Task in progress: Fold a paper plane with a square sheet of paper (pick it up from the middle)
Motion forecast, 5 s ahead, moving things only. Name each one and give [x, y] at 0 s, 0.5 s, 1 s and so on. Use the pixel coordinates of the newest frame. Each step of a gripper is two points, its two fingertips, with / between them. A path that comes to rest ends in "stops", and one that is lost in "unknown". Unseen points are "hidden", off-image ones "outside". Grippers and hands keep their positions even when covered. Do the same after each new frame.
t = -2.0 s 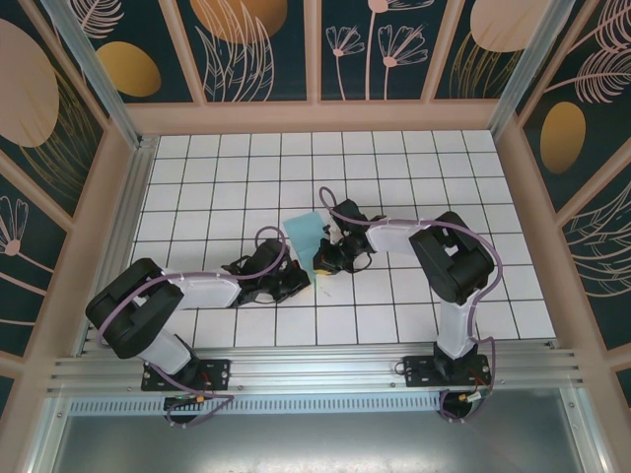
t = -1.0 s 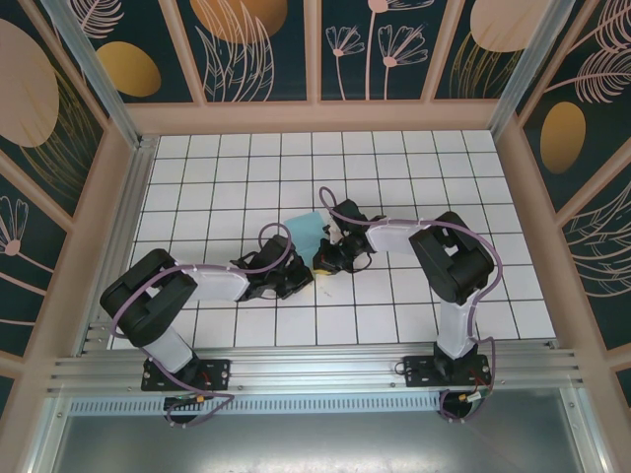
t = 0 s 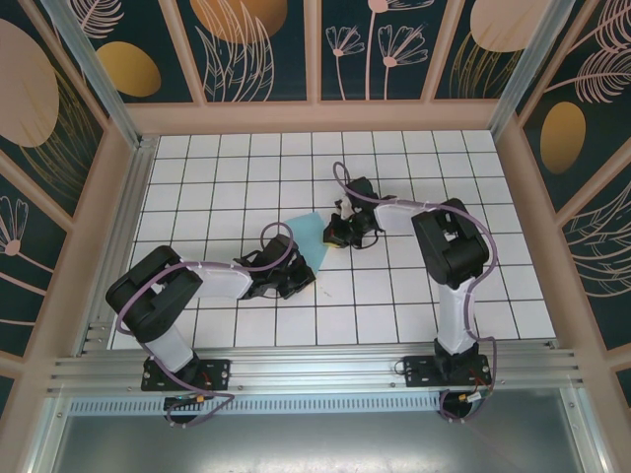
robot's left gripper: [311, 280]/[312, 280] [311, 280]/[311, 279] [311, 280]/[311, 279] [311, 280]/[311, 279] [304, 272]/[311, 268] [297, 253]/[303, 250] [295, 257]/[298, 255] [295, 258]/[296, 257] [295, 258]/[295, 257] [295, 258]/[296, 258] [302, 249]/[307, 246]
robot's right gripper: [324, 243]/[325, 243] [322, 240]/[323, 240] [316, 265]/[317, 265] [330, 237]/[330, 238] [341, 218]/[346, 220] [326, 243]/[335, 247] [323, 245]/[332, 249] [324, 244]/[333, 248] [323, 243]/[329, 246] [322, 244]/[324, 244] [330, 245]/[330, 246]

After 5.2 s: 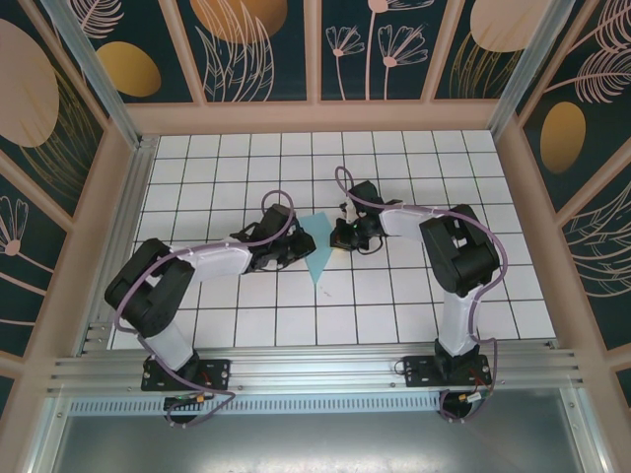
light blue folded paper: [314, 241] [313, 241] [310, 242] [301, 242] [300, 240] [301, 242] [303, 245] [304, 245] [303, 242] [303, 240] [300, 238]
robot's left gripper: [310, 248]/[313, 247] [306, 257]/[307, 257] [306, 257]/[307, 257] [300, 255]/[300, 255] [295, 253]/[300, 251] [298, 249]/[298, 249] [297, 257]/[297, 256] stops
robot's right gripper: [332, 246]/[332, 246] [328, 243]/[329, 243] [315, 241]/[316, 241] [311, 240]/[312, 240] [310, 237]/[311, 237] [317, 244]/[317, 244] [319, 246]/[320, 246] [312, 242]/[313, 242] [304, 242]/[305, 242] [302, 244]/[303, 244] [297, 240]/[298, 240]

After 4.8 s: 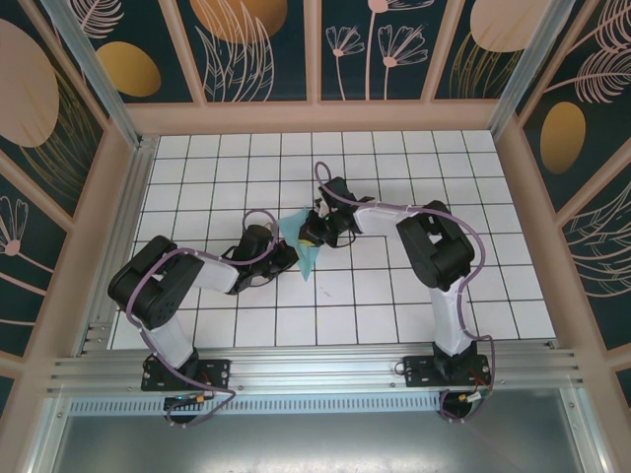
light blue folded paper: [301, 238] [299, 237] [298, 238] [296, 240] [294, 241] [295, 241] [300, 242] [304, 243] [308, 245] [318, 245] [329, 246]
robot's left gripper: [297, 257]/[297, 256] [297, 257]/[297, 256] [291, 259]/[292, 257] [294, 260]/[298, 256] [297, 259]/[299, 256] [298, 258]/[298, 258] [303, 260]/[304, 260] [304, 259]/[304, 259] [302, 259]/[302, 259] [311, 255]/[312, 255] [320, 255]/[321, 255]
robot's right gripper: [300, 240]/[300, 241] [295, 240]/[296, 240] [296, 243]/[297, 243] [293, 244]/[294, 244] [292, 245]/[292, 246] [298, 229]/[307, 233] [315, 229]/[317, 230] [319, 243]/[321, 243] [320, 243]/[322, 244] [328, 241]/[333, 243] [335, 227]/[344, 231]

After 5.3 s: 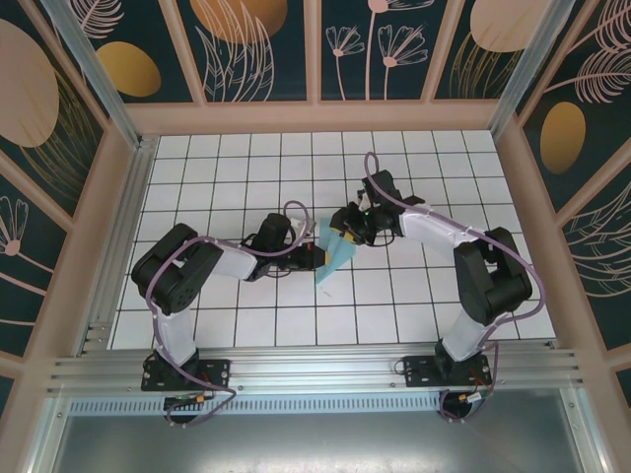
robot's left gripper: [328, 259]/[328, 259] [331, 262]/[331, 262] [331, 262]/[331, 262] [322, 257]/[328, 255] [321, 246]/[325, 244] [315, 250]/[321, 249] [316, 255]/[316, 255] stops
robot's right gripper: [332, 228]/[341, 235] [334, 234]/[341, 241] [336, 240]/[337, 241] [343, 248]/[344, 248] [347, 249]/[348, 249] [347, 249]/[348, 249] [347, 248]/[348, 248] [335, 233]/[335, 233] [327, 234]/[328, 234] stops

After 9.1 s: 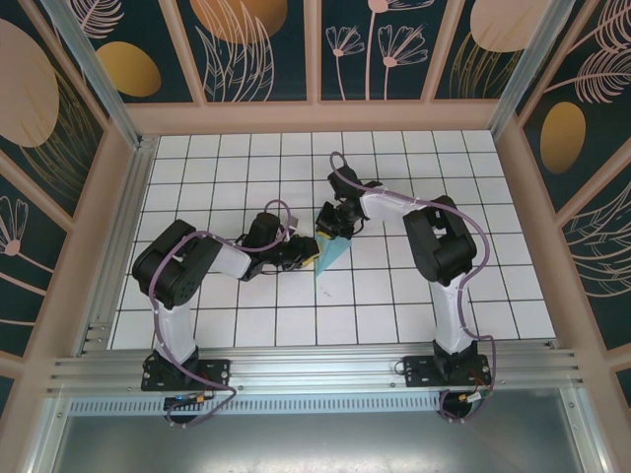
light blue folded paper: [330, 241] [330, 241] [330, 241] [329, 239] [327, 236] [326, 234] stops
robot's left gripper: [317, 255]/[321, 251] [317, 255]/[320, 252] [319, 255]/[321, 252] [318, 253]/[319, 252] [317, 253]/[317, 253] [316, 251]/[317, 250] [313, 252]/[313, 251] [313, 249]/[313, 249] [312, 245]/[312, 245] [310, 241]/[310, 241] [311, 234]/[311, 234]
robot's right gripper: [320, 234]/[321, 234] [320, 234]/[320, 234] [319, 233]/[320, 234] [320, 229]/[325, 232] [333, 233]/[337, 235] [334, 245]/[336, 246] stops

